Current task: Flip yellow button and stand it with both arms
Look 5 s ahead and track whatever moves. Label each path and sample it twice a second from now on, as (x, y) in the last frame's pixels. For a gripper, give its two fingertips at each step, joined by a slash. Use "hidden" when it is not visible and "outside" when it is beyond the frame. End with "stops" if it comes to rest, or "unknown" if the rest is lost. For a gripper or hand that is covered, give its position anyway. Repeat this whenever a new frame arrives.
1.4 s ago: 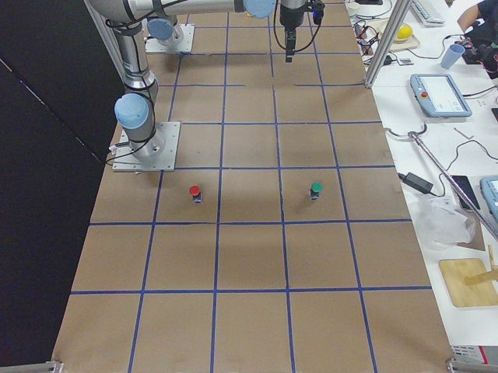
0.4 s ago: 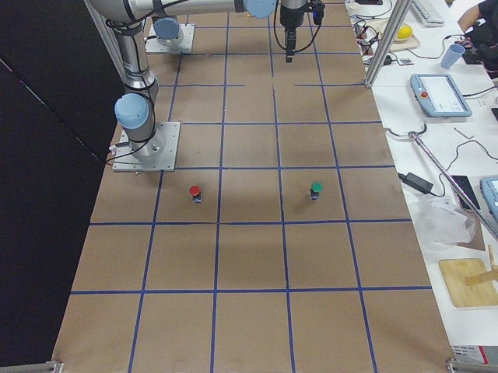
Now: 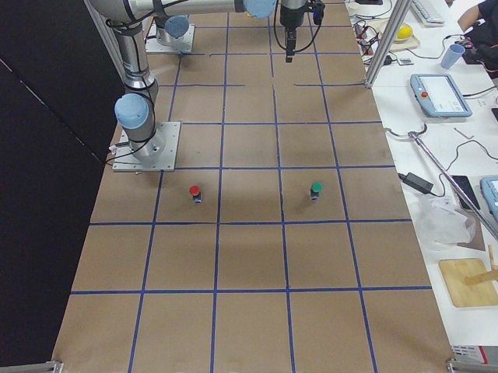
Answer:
robot's left gripper: outside outside (253, 4)/(257, 11) (251, 4)/(255, 12) (251, 3)/(255, 11) (250, 3)/(254, 10) (251, 5)/(255, 10) (252, 7)/(254, 10) (252, 5)/(254, 7) (257, 8)/(259, 8) (260, 11)/(261, 8)

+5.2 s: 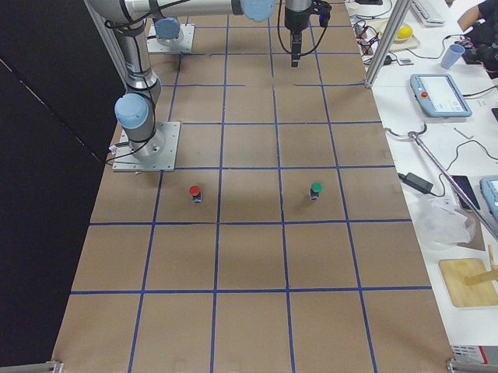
robot's left gripper: (262, 10)/(263, 5) outside outside outside outside outside outside outside stops
robot's right gripper: (297, 53)/(297, 70) (300, 74)/(298, 98) (295, 58)/(288, 85) (298, 34)/(288, 60) (297, 6)/(287, 31) outside/(280, 19) outside/(277, 11) outside/(275, 10) outside/(266, 8) outside/(260, 1) outside

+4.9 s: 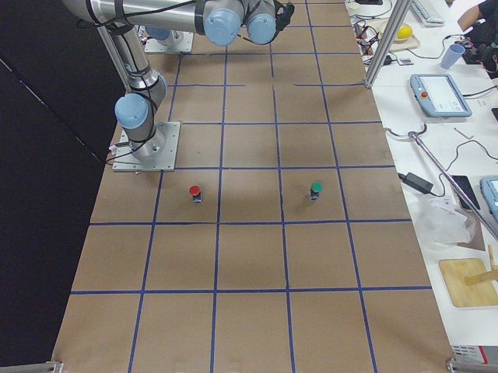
yellow push button: hidden hidden hidden hidden hidden hidden hidden hidden hidden (260, 146) (260, 163)
robot's left gripper: outside outside outside outside outside outside outside (274, 1)/outside (278, 6)/outside (275, 6)/(282, 9) outside
robot's right gripper: outside outside outside outside outside outside (248, 21)/(245, 32) (250, 72)/(247, 80) (257, 109)/(252, 115) (263, 146)/(258, 153) (264, 175)/(260, 182)

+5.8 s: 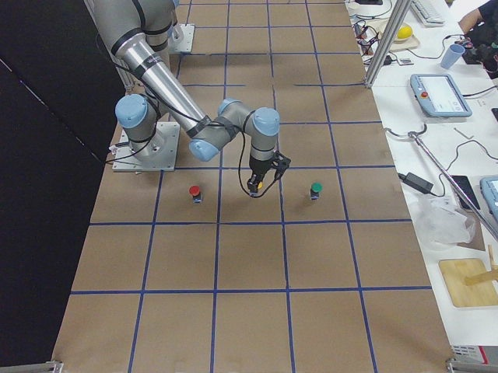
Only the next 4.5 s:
robot's right gripper: (259, 185)/(254, 192) (258, 188)/(254, 195) (261, 191)/(255, 199) (269, 184)/(259, 199) (283, 163)/(275, 180) (291, 115)/(286, 130) (288, 68)/(284, 83) (285, 60)/(282, 75) (283, 57)/(281, 72) (280, 50)/(280, 65)

